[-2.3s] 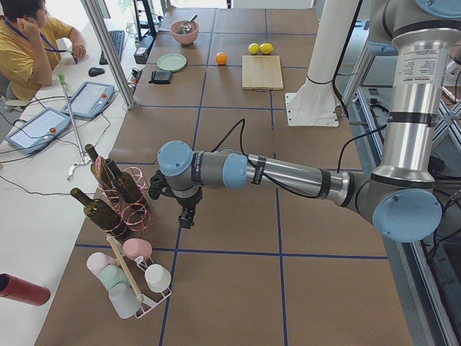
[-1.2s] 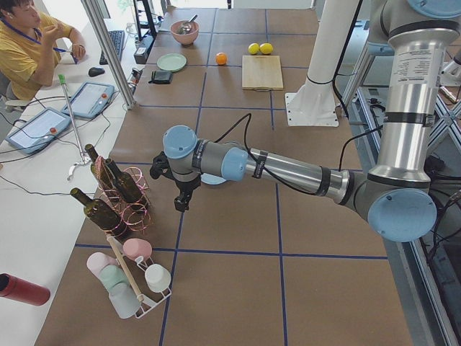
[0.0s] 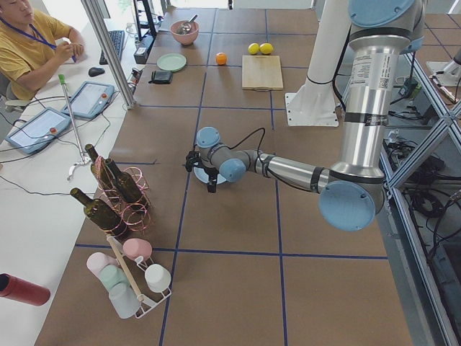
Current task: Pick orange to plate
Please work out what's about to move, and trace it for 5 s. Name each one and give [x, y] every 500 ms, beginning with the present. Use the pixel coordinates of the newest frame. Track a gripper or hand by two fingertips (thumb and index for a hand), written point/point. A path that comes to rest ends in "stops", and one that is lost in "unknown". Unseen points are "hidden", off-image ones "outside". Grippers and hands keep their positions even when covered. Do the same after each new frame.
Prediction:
light blue plate: [212, 172] [213, 170] [214, 168] [216, 155] [224, 112] [231, 108] [234, 106] stops
hand on the left: [70, 45]/[76, 47] [71, 49]/[77, 52] [72, 54]/[78, 56] [73, 58]/[79, 61] stops
robot's left gripper: [214, 191]/[217, 174] [214, 193]/[218, 178] [215, 182]/[216, 180] [213, 148]/[214, 147] [230, 115]/[230, 114] [235, 114]/[235, 113] [236, 116]/[235, 112] [236, 118]/[235, 108] stops
robot's right gripper: [233, 9]/[232, 4] [233, 9]/[232, 4] [233, 9]/[232, 4] [233, 9]/[232, 5] [232, 10]/[231, 6] [232, 14]/[230, 10] [232, 22]/[230, 18] [229, 38]/[227, 32] [228, 47]/[226, 40] [226, 53]/[224, 46] [225, 57]/[223, 50]

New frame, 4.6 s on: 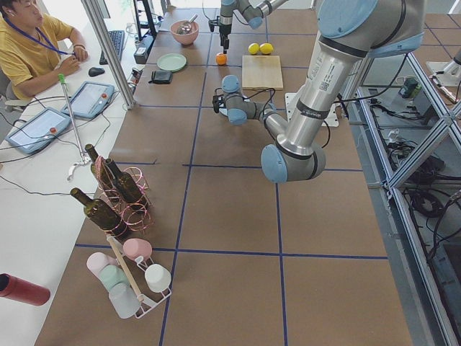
orange: [221, 58] [221, 58] [221, 58] [220, 58] [221, 61] [223, 73] hidden hidden hidden hidden [232, 102]
hand on the left: [73, 57]/[79, 61] [73, 57]/[79, 61] [73, 57]/[79, 61] [73, 56]/[79, 61] [73, 56]/[79, 61] [73, 57]/[79, 61] [73, 57]/[79, 61] [73, 57]/[79, 61] [73, 56]/[80, 60] [73, 55]/[80, 59] [62, 44]/[67, 46]
robot's left gripper: [237, 121]/[236, 110] [237, 121]/[236, 111] [237, 121]/[236, 111] [237, 121]/[236, 111] [237, 117]/[237, 106] [238, 112]/[238, 100] stops
robot's right gripper: [226, 54]/[224, 47] [225, 58]/[223, 50] [226, 62]/[223, 54] [225, 63]/[223, 55] [222, 63]/[221, 57] [227, 79]/[228, 75] [239, 98]/[241, 93] [236, 102]/[239, 97] [234, 105]/[237, 99] [233, 106]/[236, 99] [233, 97]/[237, 90]

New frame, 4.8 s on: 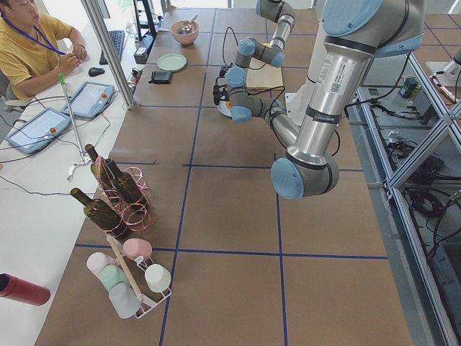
hand on the left: [73, 55]/[80, 59] [51, 34]/[54, 33] [34, 19]/[35, 15] [34, 20]/[36, 16] [39, 25]/[42, 20] [51, 36]/[55, 35] [64, 48]/[69, 50] [72, 56]/[78, 59] stops
robot's left gripper: [236, 113]/[236, 101] [235, 120]/[235, 108] [224, 146]/[228, 134] [206, 179]/[214, 166] [187, 204]/[197, 190] [195, 213]/[205, 191] [195, 220]/[206, 197] [195, 217]/[205, 194] [197, 227]/[207, 203] [197, 228]/[207, 204] [201, 238]/[210, 214]
robot's right gripper: [232, 105]/[235, 97] [235, 82]/[239, 76] [237, 52]/[238, 46] [237, 24]/[234, 18] [238, 10]/[234, 5] [235, 4]/outside [234, 4]/outside stops

